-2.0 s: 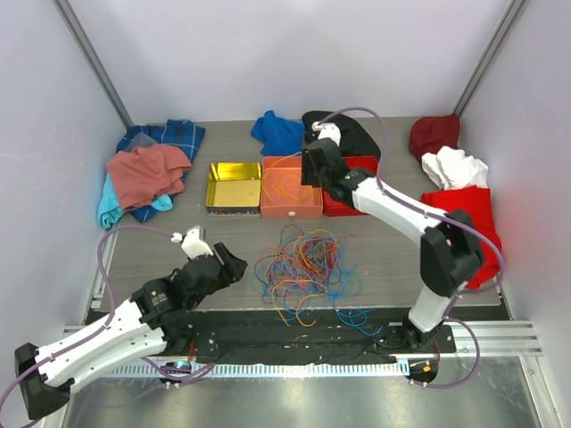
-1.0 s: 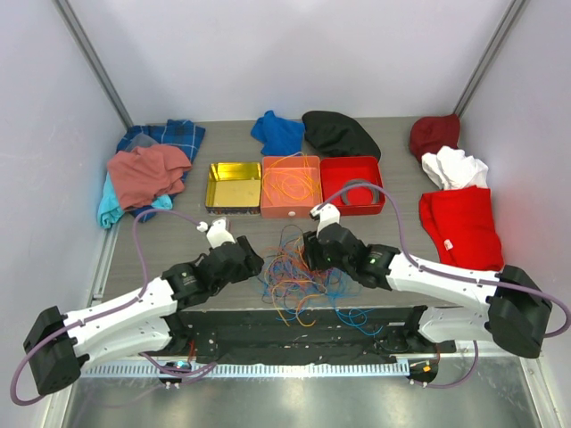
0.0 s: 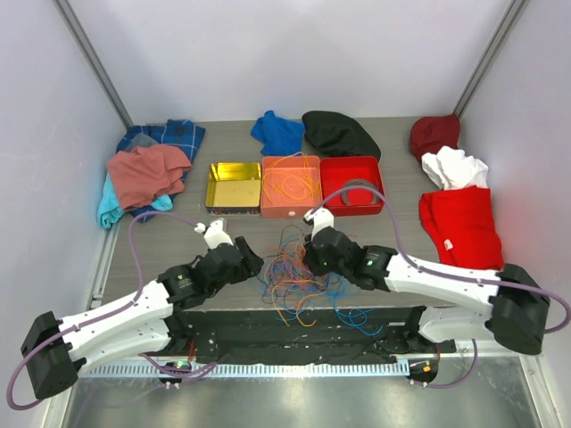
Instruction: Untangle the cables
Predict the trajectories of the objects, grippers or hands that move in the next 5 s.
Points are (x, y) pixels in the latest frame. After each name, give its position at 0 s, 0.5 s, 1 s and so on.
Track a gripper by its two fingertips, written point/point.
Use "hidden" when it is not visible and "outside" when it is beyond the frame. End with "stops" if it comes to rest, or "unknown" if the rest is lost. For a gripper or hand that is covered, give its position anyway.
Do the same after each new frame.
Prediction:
light blue cable: (327, 276) (332, 276) (332, 280) (332, 280) (332, 280) (332, 280) (332, 280) (332, 279) (334, 276) (334, 273) (341, 246)
robot's left gripper: (246, 264)/(261, 260) (245, 261)/(260, 256) (237, 252)/(252, 248) (244, 261)/(259, 258) (254, 271)/(268, 269) (261, 268)/(275, 266) (260, 267)/(274, 266) (257, 268)/(271, 266) (256, 269)/(270, 267) (255, 270)/(269, 268) (251, 266)/(264, 264)
robot's right gripper: (306, 259)/(307, 259) (315, 181)/(315, 181) (300, 253)/(300, 253) (313, 262)/(322, 258) (320, 253)/(330, 249) (318, 260)/(328, 257) (322, 252)/(332, 249) (327, 237)/(337, 235) (336, 235)/(347, 232) (350, 233)/(351, 233) (335, 179)/(335, 179)

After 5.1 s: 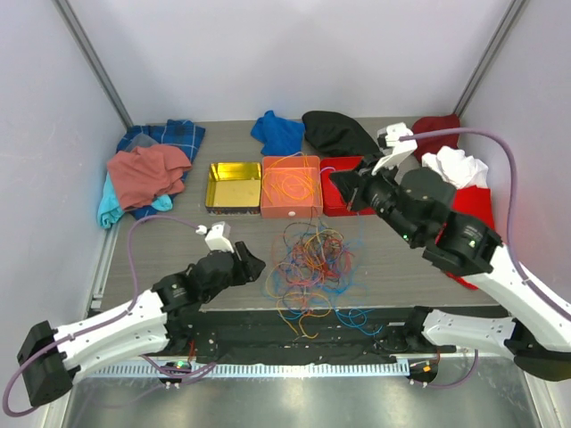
light blue cable: (342, 243) (311, 190) (290, 179) (270, 189) (269, 196) (259, 197) (224, 148) (227, 119) (228, 115) (229, 131) (232, 139)
robot's left gripper: (250, 264)/(263, 262) (238, 246)/(252, 245) (241, 229)/(262, 235) (263, 220)/(282, 235) (286, 227)/(303, 239) (287, 214)/(287, 215) (235, 134)/(235, 134) (229, 92)/(230, 92) (213, 98)/(214, 98) (224, 104)/(225, 104) (217, 112)/(218, 111)
robot's right gripper: (333, 174)/(333, 174) (314, 121)/(314, 121) (303, 128)/(303, 128) (287, 143)/(287, 143) (280, 150)/(280, 150) (288, 167)/(305, 158) (320, 192)/(345, 184) (314, 219)/(336, 211) (332, 222)/(354, 214) (339, 222)/(362, 215) (340, 226)/(364, 218)

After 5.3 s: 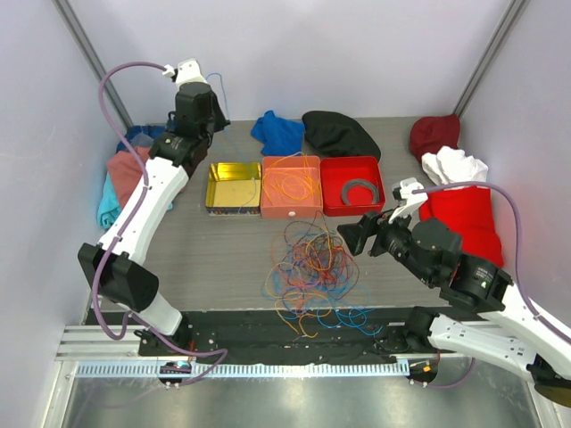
light blue cable: (234, 143) (234, 168) (234, 185) (235, 189) (236, 189) (237, 188) stops
robot's left gripper: (217, 110)/(217, 110) (215, 126)/(216, 126) (229, 169)/(229, 169) (234, 175)/(234, 175) (229, 176)/(237, 174) (217, 178)/(237, 174) (221, 164)/(245, 165) (211, 173)/(240, 174) (216, 169)/(246, 164) (222, 168)/(253, 167) (215, 163)/(247, 162)
robot's right gripper: (338, 226)/(363, 218) (337, 229)/(362, 220) (335, 231)/(359, 223) (333, 233)/(357, 224) (331, 233)/(356, 225) (330, 234)/(355, 226) (329, 236)/(353, 227) (329, 236)/(353, 227) (329, 238)/(353, 229) (325, 238)/(349, 229) (301, 234)/(324, 226)

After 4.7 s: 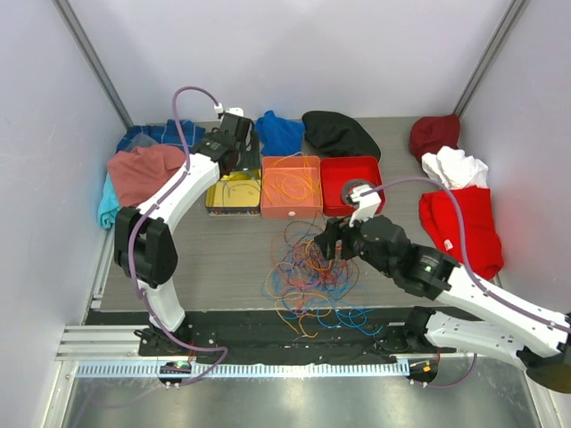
robot's left gripper: (220, 165)/(251, 163) (217, 158)/(248, 157) (208, 172)/(238, 175) (208, 164)/(234, 175) (206, 167)/(232, 179) (221, 176)/(249, 174) (234, 173)/(259, 167) (231, 169)/(256, 160) (219, 150)/(245, 142) (220, 133)/(248, 125) (221, 136)/(248, 128)
robot's right gripper: (316, 237)/(340, 229) (288, 234)/(309, 226) (275, 227)/(296, 221) (283, 212)/(305, 206) (295, 202)/(318, 197) (301, 185)/(322, 187) (275, 196)/(290, 197) (240, 207)/(256, 202) (257, 194)/(274, 191) (246, 185)/(267, 177) (243, 177)/(257, 171)

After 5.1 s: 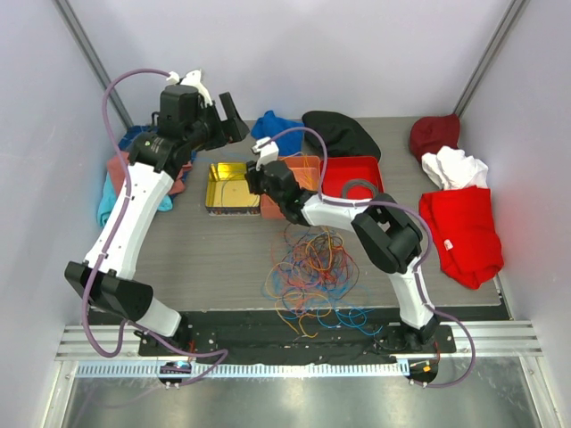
light blue cable: (239, 185) (241, 177) (233, 149) (232, 137) (231, 133) (254, 114) (245, 120) (230, 129) (217, 139) (222, 146) (219, 159)
robot's left gripper: (220, 136)/(248, 129) (193, 172)/(225, 163) (177, 200)/(209, 189) (175, 218)/(203, 202) (170, 234)/(197, 215) (181, 255)/(204, 235) (173, 245)/(192, 221) (176, 261)/(194, 237) stops
robot's right gripper: (246, 175)/(254, 172) (252, 140)/(252, 140) (252, 99)/(252, 99) (258, 76)/(258, 76) (256, 69)/(256, 69) (268, 51)/(268, 51) (263, 56)/(263, 56) (232, 68)/(232, 68) (214, 53)/(214, 53) (209, 64)/(209, 64) (209, 80)/(209, 80)

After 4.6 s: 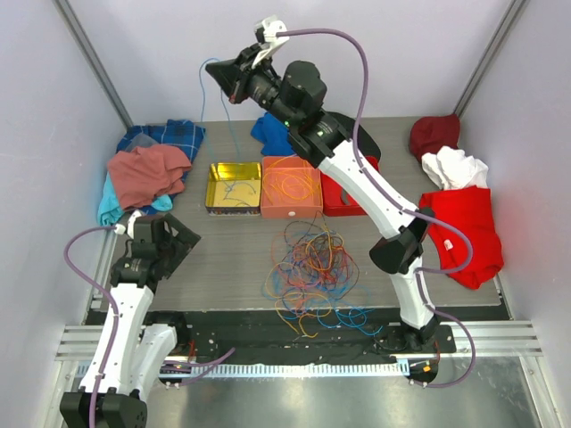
light blue cable: (222, 147) (219, 160) (225, 173) (230, 184) (233, 194) stops
robot's right gripper: (208, 66)/(208, 66) (210, 81)/(210, 81) (221, 94)/(221, 94) (235, 124)/(235, 124) (242, 158)/(242, 158) (245, 164)/(245, 164) (235, 121)/(235, 121) (234, 131)/(234, 131) (241, 159)/(241, 159) (239, 172)/(239, 172) (243, 183)/(243, 183)

